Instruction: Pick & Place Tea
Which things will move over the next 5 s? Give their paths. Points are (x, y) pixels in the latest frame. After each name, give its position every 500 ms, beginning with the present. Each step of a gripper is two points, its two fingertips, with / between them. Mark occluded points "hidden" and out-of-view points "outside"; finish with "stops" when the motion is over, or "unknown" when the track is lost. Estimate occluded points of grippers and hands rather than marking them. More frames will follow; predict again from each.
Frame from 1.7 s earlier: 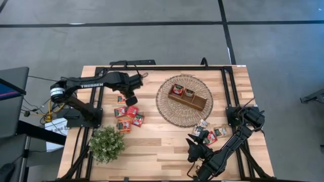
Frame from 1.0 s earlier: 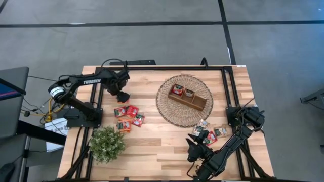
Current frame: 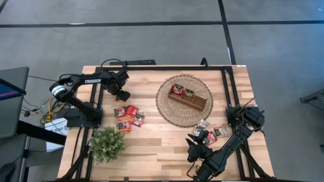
orange tea packet: (121, 99) (121, 98) (136, 94) (155, 96) (167, 105) hidden hidden (180, 111) (179, 112) hidden hidden
robot's left gripper: (116, 94)/(121, 97) (120, 95)/(121, 95) (133, 88)/(133, 88) (156, 94)/(156, 94) (164, 102)/(164, 102) (167, 107)/(167, 107) (159, 95)/(161, 100) (173, 106)/(173, 114) (176, 110)/(176, 114) (175, 113)/(175, 113) (172, 113)/(172, 113)
robot's right gripper: (187, 137)/(188, 134) (187, 137)/(188, 134) (183, 132)/(185, 129) (177, 130)/(178, 126) (169, 111)/(173, 104) (168, 110)/(169, 107) (176, 111)/(176, 111) (182, 114)/(182, 114) (181, 115)/(181, 115) (182, 115)/(183, 112) (179, 118)/(181, 110)

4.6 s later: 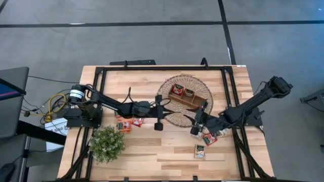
robot's left gripper: (174, 112)/(174, 112) (172, 113)/(172, 113) (172, 113)/(172, 113) (167, 104)/(167, 107) (169, 104)/(169, 107) (168, 104)/(169, 107) (168, 104)/(169, 107) (168, 104)/(169, 107) (168, 107)/(168, 110) (169, 123)/(169, 125) (170, 133)/(170, 134)
robot's right gripper: (184, 115)/(186, 110) (175, 117)/(177, 110) (175, 113)/(175, 113) (200, 103)/(200, 103) (200, 97)/(200, 97) (201, 97)/(201, 97) (200, 96)/(202, 93) (195, 95)/(199, 90) (195, 126)/(196, 121) (203, 130)/(208, 127) (201, 130)/(205, 127)

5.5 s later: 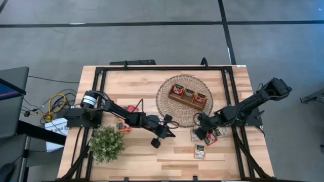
beige tea packet: (196, 134) (194, 136) (193, 138) (183, 138) (172, 137) (170, 137) (170, 137) (169, 136) (170, 135) (171, 136) (172, 136)
robot's left gripper: (175, 137)/(175, 137) (176, 136)/(176, 136) (178, 133)/(178, 133) (173, 130)/(173, 130) (169, 126)/(169, 130) (165, 131)/(165, 135) (164, 130)/(164, 134) (162, 135)/(161, 138) (163, 128)/(162, 131) (165, 126)/(165, 128) (168, 127)/(167, 133)
robot's right gripper: (197, 135)/(201, 131) (196, 133)/(197, 132) (194, 141)/(195, 137) (187, 142)/(187, 141) (173, 139)/(173, 139) (172, 136)/(172, 136) (171, 135)/(171, 135) (170, 136)/(171, 128) (170, 132)/(171, 130) (172, 131)/(173, 131) (173, 129)/(173, 129)

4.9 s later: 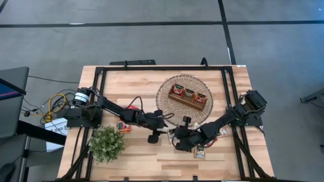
robot's right gripper: (173, 129)/(173, 129) (174, 126)/(174, 126) (173, 127)/(173, 127) (173, 132)/(175, 125) (171, 132)/(171, 131) (181, 119)/(181, 119) (189, 95)/(189, 95) (188, 94)/(188, 94) (188, 93)/(189, 92) (190, 92)/(194, 87) (189, 90)/(192, 85)

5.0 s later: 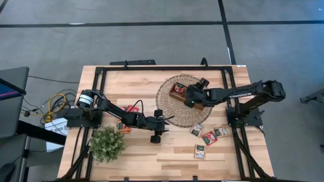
red tea packet: (210, 138) (210, 138) (210, 138) hidden hidden hidden hidden (182, 124) (179, 122) (178, 122) hidden
robot's left gripper: (169, 125)/(169, 130) (169, 125)/(168, 130) (169, 125)/(168, 130) (170, 126)/(170, 131) (170, 127)/(169, 133) (169, 127)/(169, 133) (172, 127)/(171, 132) (174, 122)/(175, 128) (174, 121)/(175, 125) (174, 123)/(174, 123) (171, 108)/(171, 108)
robot's right gripper: (189, 90)/(192, 85) (189, 118)/(191, 112) (206, 143)/(210, 136) (208, 140)/(209, 132) (206, 140)/(205, 133) (208, 139)/(207, 135) (196, 135)/(196, 135) (181, 120)/(181, 120) (177, 121)/(177, 121) (177, 124)/(177, 123) (189, 146)/(190, 139)

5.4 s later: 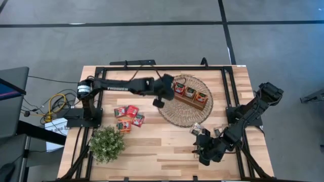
robot's left gripper: (172, 92)/(172, 92) (174, 91)/(174, 91) (174, 89)/(174, 89) (174, 88)/(174, 88) (178, 82)/(177, 86) (170, 81)/(170, 84) (140, 84)/(141, 87) (123, 95)/(124, 100) (126, 95)/(127, 100) (124, 102)/(125, 105) (123, 94)/(125, 96)
robot's right gripper: (192, 151)/(193, 145) (192, 150)/(193, 145) (192, 150)/(192, 145) (192, 150)/(192, 145) (192, 150)/(192, 145) (190, 148)/(191, 143) (188, 146)/(189, 141) (186, 144)/(186, 139) (173, 132)/(174, 128) (158, 129)/(157, 122) (135, 129)/(133, 122)

